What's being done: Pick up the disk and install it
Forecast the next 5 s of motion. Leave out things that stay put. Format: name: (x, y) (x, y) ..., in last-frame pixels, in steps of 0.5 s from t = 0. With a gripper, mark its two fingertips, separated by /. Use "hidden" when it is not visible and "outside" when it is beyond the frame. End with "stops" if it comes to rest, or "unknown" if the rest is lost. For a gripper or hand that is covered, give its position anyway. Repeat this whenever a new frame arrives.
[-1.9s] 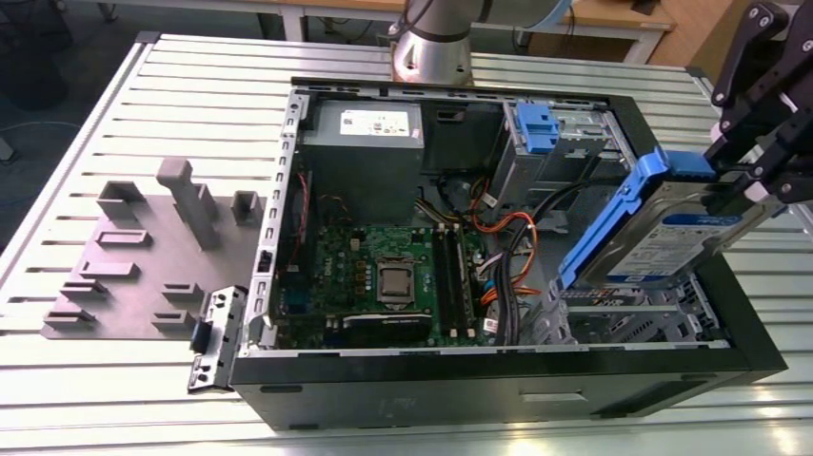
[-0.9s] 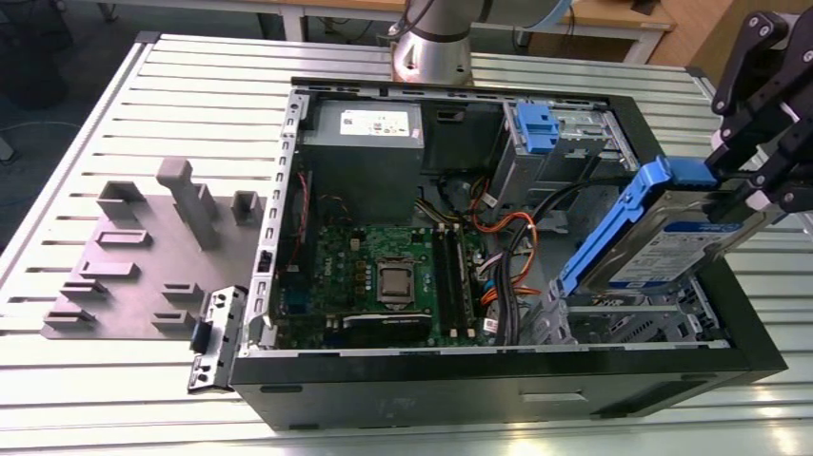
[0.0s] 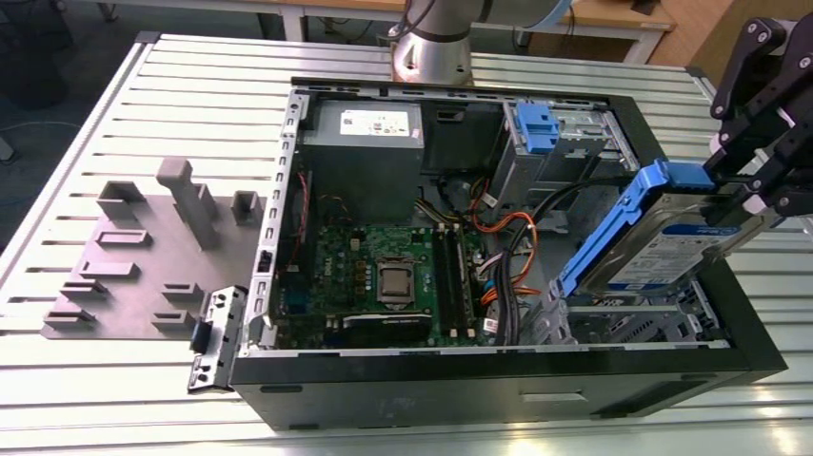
hard disk in blue caddy: (662, 234) (661, 236) (659, 238) (656, 242) (651, 247) (645, 253) (639, 260) (633, 266) (628, 272) (622, 277) (617, 282)
gripper: (704, 186)/(721, 215) (703, 188)/(720, 217) (702, 189)/(718, 218) (697, 194)/(713, 222) (690, 202)/(706, 230) (683, 209)/(698, 237) (676, 217)/(690, 245) (670, 224)/(683, 252) (663, 231)/(676, 258) (658, 238)/(670, 265) (652, 244)/(664, 271)

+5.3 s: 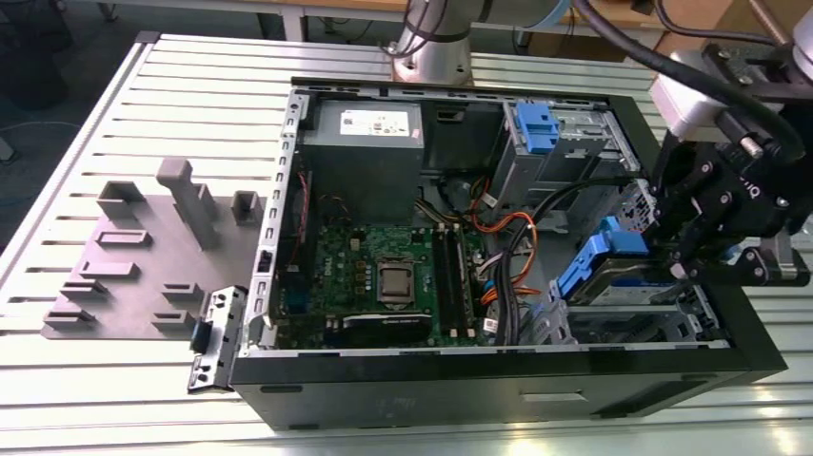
hard disk in blue caddy: (615, 285) (610, 291) (605, 296) (602, 299) (599, 303) (596, 306) (593, 309) (590, 312) (588, 315) (585, 318) (583, 320)
gripper: (649, 248)/(660, 274) (643, 254)/(654, 280) (640, 257)/(651, 283) (637, 261)/(647, 287) (631, 266)/(642, 292) (627, 271)/(637, 297) stops

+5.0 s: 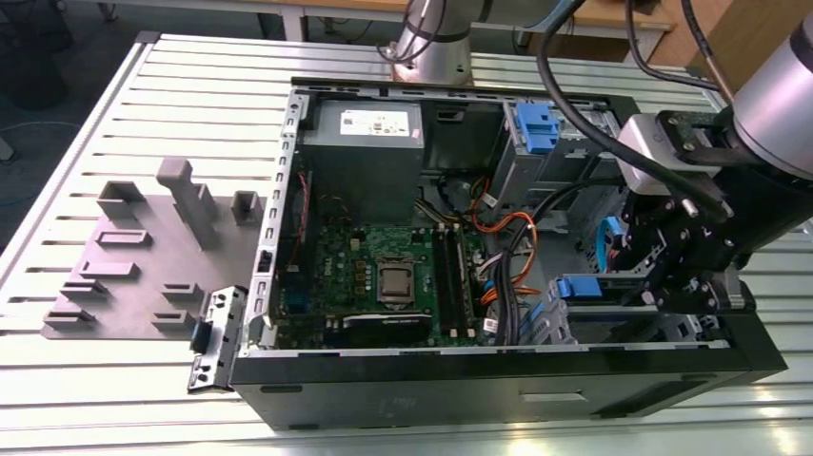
gripper: (625, 269)/(637, 301) (630, 263)/(643, 296) (634, 258)/(648, 291) (635, 257)/(649, 290) (633, 253)/(647, 286) (631, 250)/(644, 282) (630, 249)/(644, 281) (631, 248)/(645, 280) (632, 247)/(645, 279) (630, 244)/(643, 275) (628, 239)/(640, 270)

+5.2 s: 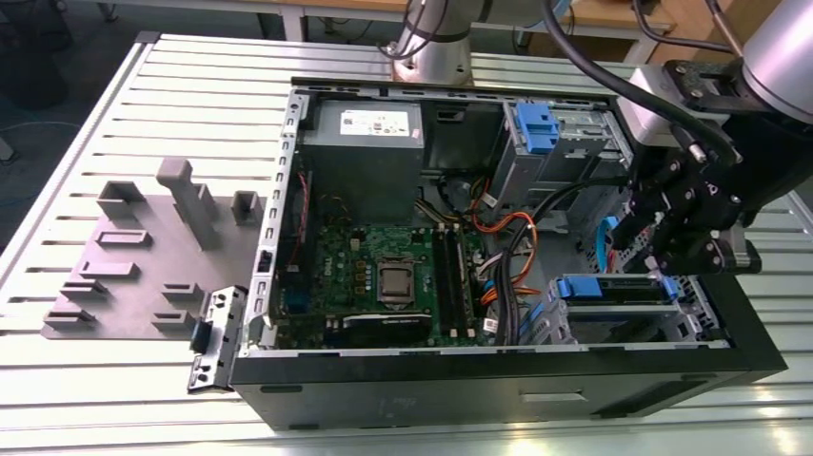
gripper: (627, 236)/(639, 268) (624, 231)/(636, 261) (621, 230)/(632, 260) (619, 229)/(630, 259) (621, 229)/(633, 259) (624, 229)/(636, 259) (623, 231)/(634, 261) (623, 231)/(634, 261) (623, 232)/(634, 261) (626, 241)/(630, 252) (627, 244)/(629, 249)

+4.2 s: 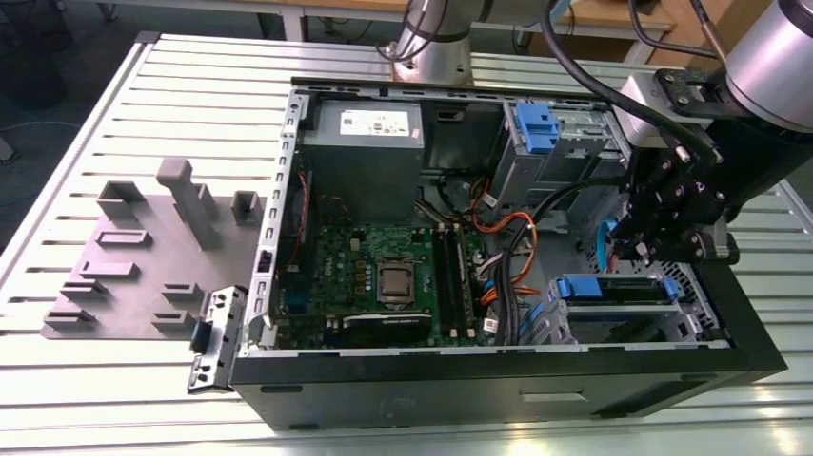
gripper: (624, 235)/(633, 258) (627, 243)/(629, 249) (627, 244)/(629, 249) (627, 244)/(629, 250) (629, 248)/(631, 253) (631, 254)/(634, 260) (635, 261)/(637, 267) (636, 267)/(639, 273) stops

